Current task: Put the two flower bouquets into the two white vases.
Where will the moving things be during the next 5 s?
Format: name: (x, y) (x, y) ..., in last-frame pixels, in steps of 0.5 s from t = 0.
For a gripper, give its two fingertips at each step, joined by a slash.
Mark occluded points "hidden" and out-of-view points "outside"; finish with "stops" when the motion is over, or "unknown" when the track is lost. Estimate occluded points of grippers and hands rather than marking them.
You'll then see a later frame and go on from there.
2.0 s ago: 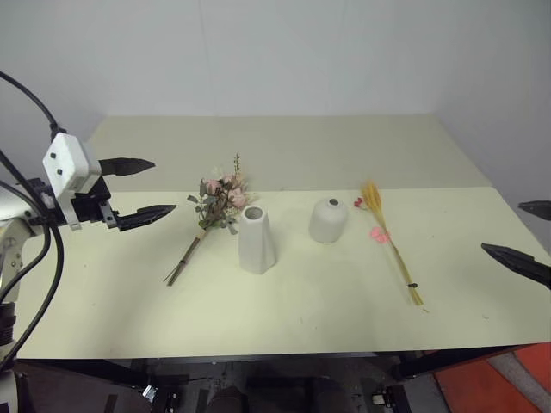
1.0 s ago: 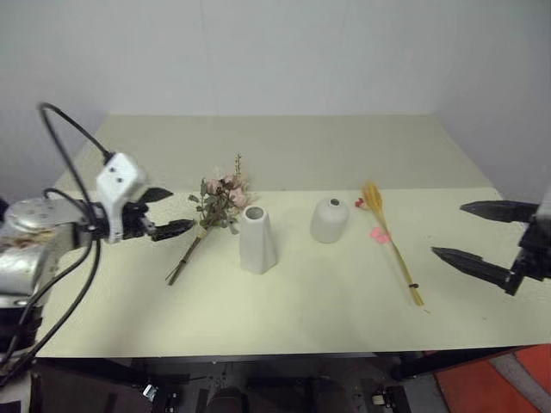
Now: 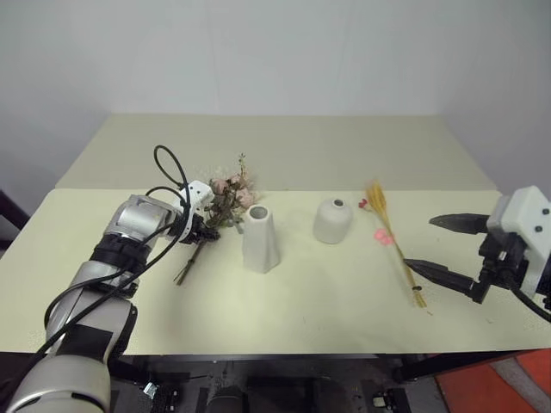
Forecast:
pink rose bouquet: (221, 208) (236, 105) (252, 30) (280, 54) (283, 64) (286, 77) (286, 93) (282, 108) (278, 123) (267, 156) (265, 154)
left gripper: (213, 229)/(220, 236) (234, 151)/(239, 155) (265, 65)/(270, 68) (286, 100)/(292, 103) (286, 114)/(291, 117) (287, 128)/(292, 132) (285, 144)/(291, 148) (278, 159)/(283, 163) (264, 169)/(281, 198) (220, 182)/(233, 215) (196, 181)/(209, 216)
right gripper: (429, 221)/(403, 260) (437, 220)/(410, 259) (438, 227)/(407, 264) (443, 233)/(410, 268) (444, 234)/(410, 269) (445, 234)/(410, 269) (446, 233)/(411, 268) (447, 230)/(412, 264) (448, 229)/(412, 263) (452, 232)/(418, 264) (436, 210)/(405, 243)

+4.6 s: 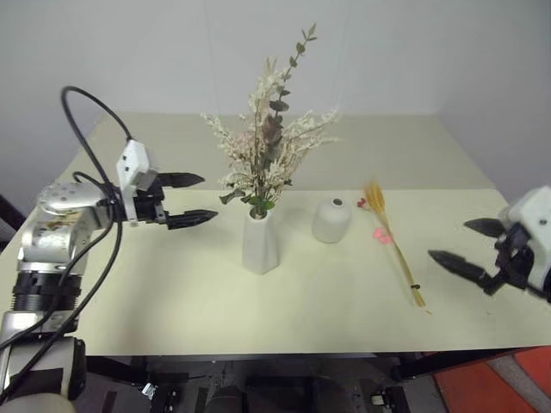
pink rose bouquet: (266, 155) (265, 154) (264, 153) (264, 152) (260, 152) (258, 152) stops
yellow wheat bouquet: (390, 237) (390, 236) (390, 236) (400, 205) (425, 74) (398, 81) (380, 89) (378, 89) (375, 95) (370, 104) (364, 110)
left gripper: (205, 179)/(218, 213) (193, 182)/(207, 217) (185, 186)/(199, 222) (186, 191)/(201, 226) (186, 186)/(201, 221) (188, 178)/(201, 214) (188, 181)/(201, 217) stops
right gripper: (463, 224)/(428, 251) (429, 207)/(399, 241) (400, 196)/(378, 235) (401, 182)/(394, 211) (422, 94)/(416, 94) (391, 92)/(385, 91) (368, 109)/(363, 108) (368, 107)/(363, 107) (365, 115)/(360, 115) (361, 125)/(356, 124) (356, 129)/(351, 128)

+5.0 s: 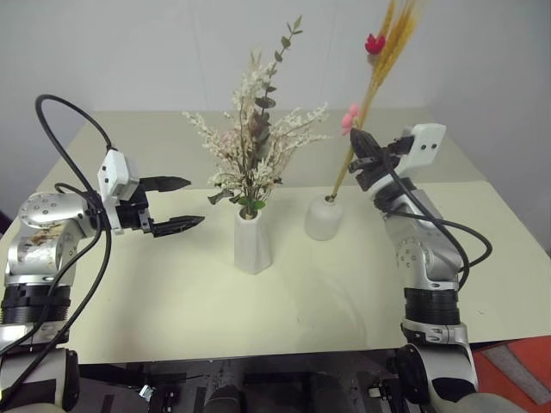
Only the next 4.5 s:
yellow wheat bouquet: (364, 110) (362, 106) (360, 105) (354, 112) (349, 112) (346, 113) (344, 114) (343, 113) (335, 119) (320, 140)
right gripper: (356, 129)/(351, 128) (355, 126)/(349, 125) (352, 126)/(347, 125) (348, 132)/(343, 131) (343, 132)/(338, 131) (341, 132)/(336, 132) (340, 132)/(334, 132) (338, 132)/(332, 132) (340, 133)/(327, 135) (351, 135)/(319, 144)

